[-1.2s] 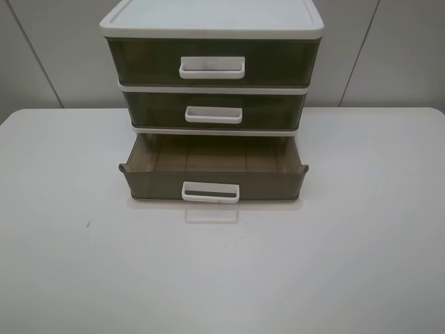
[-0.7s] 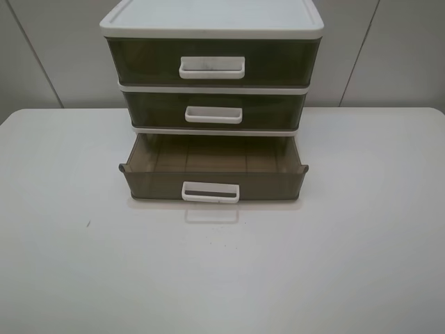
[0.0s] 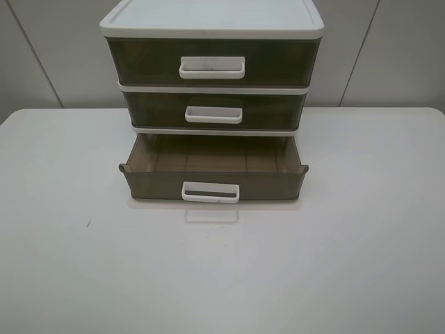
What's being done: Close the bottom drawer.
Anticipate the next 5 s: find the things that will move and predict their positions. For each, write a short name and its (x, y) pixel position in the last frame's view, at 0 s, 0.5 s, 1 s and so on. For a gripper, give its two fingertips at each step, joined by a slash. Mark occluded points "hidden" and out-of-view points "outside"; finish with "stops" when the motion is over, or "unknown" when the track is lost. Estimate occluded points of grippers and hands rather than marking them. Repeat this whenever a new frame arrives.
translucent olive drawer with white handle: (213, 166) (213, 166) (213, 166) (213, 166) (213, 166) (213, 166) (213, 166) (213, 166) (213, 165) (214, 160) (214, 156)
black robot gripper: outside outside outside (246, 174)/(246, 167) (215, 186)/(217, 181) (212, 178)/(215, 174) (210, 179)/(213, 175) (209, 182)/(212, 178) (204, 182)/(207, 178) (203, 174)/(206, 170) (201, 166)/(205, 162)

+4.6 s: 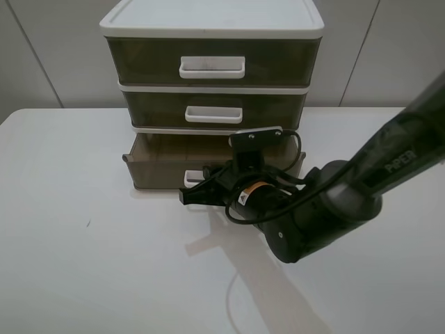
translucent olive drawer with white handle: (214, 159) (214, 154) (215, 151) (215, 148) stops
black robot gripper: (203, 171)/(207, 168) (200, 164)/(204, 161) (199, 158)/(203, 154) (198, 154)/(202, 150) (198, 150)/(203, 147) (203, 150)/(207, 147) (216, 149)/(218, 145) (283, 138)/(284, 130) (361, 126)/(362, 113) outside outside

